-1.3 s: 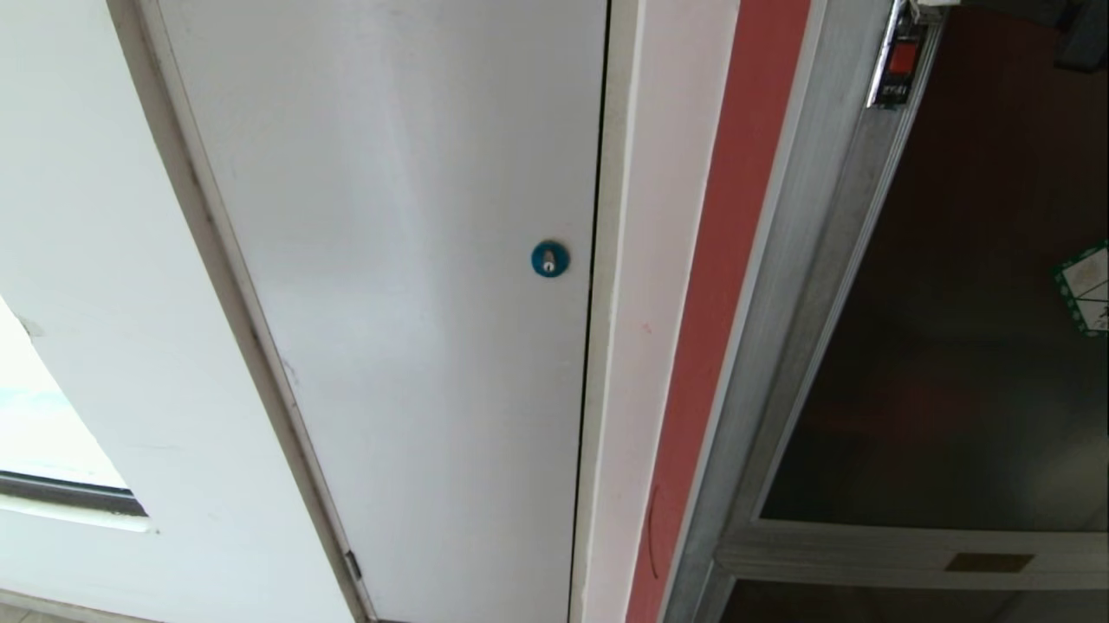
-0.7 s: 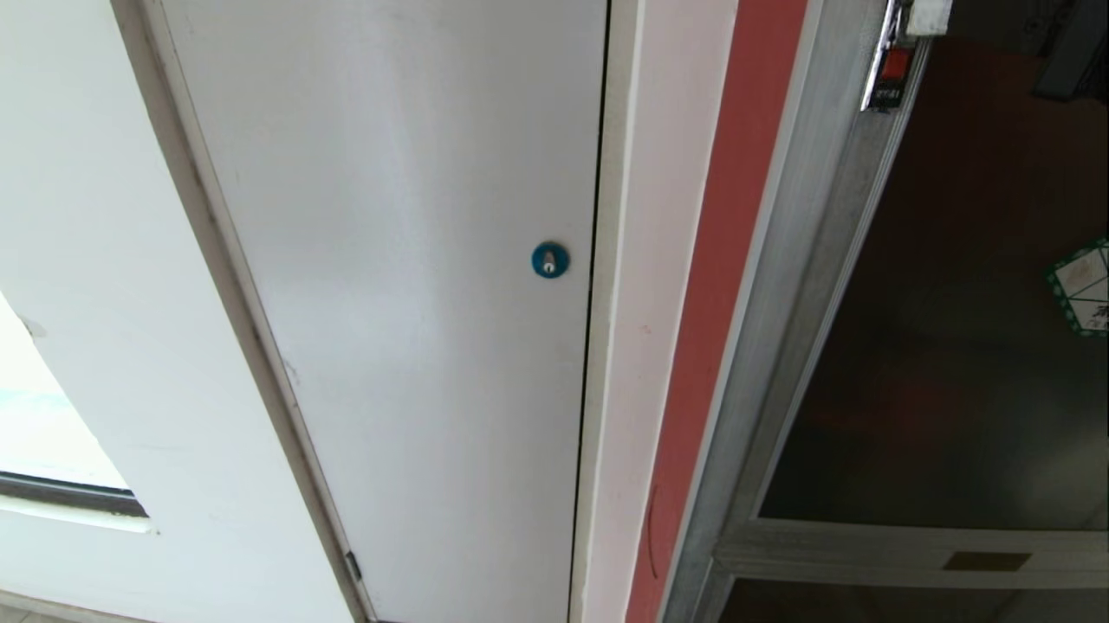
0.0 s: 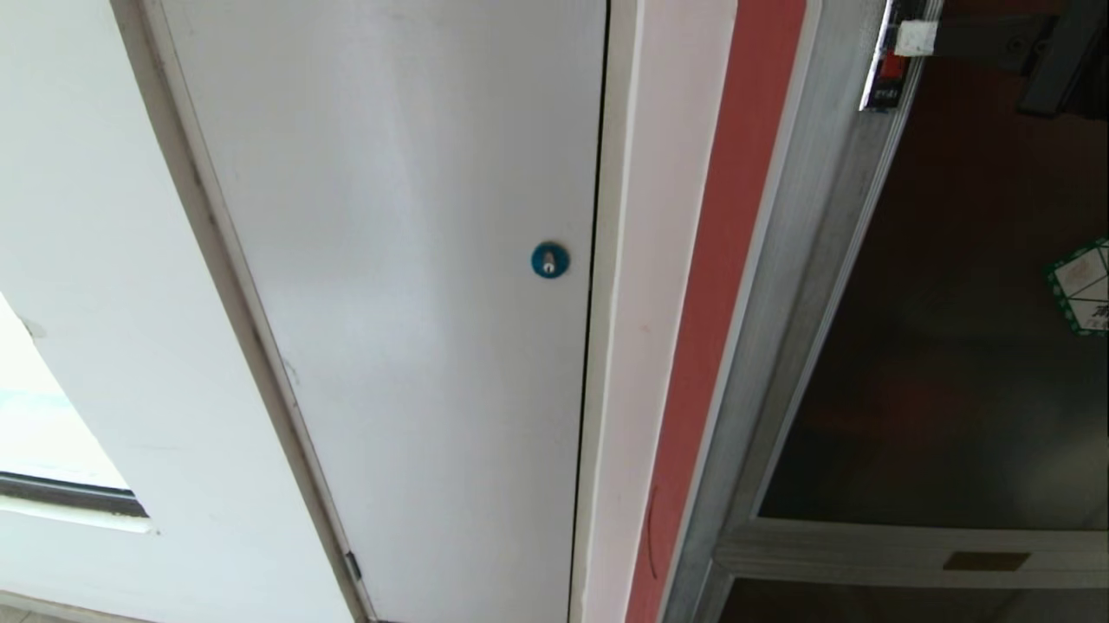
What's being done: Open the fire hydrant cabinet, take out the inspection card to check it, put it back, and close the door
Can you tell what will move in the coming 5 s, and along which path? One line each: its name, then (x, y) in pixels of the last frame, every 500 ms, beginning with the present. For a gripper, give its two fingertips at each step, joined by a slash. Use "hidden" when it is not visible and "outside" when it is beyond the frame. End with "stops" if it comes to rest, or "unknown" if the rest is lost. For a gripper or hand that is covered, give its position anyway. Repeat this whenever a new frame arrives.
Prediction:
robot's right gripper: (895, 56)/(896, 56) (907, 40)/(909, 40) outside outside outside outside outside outside outside outside outside

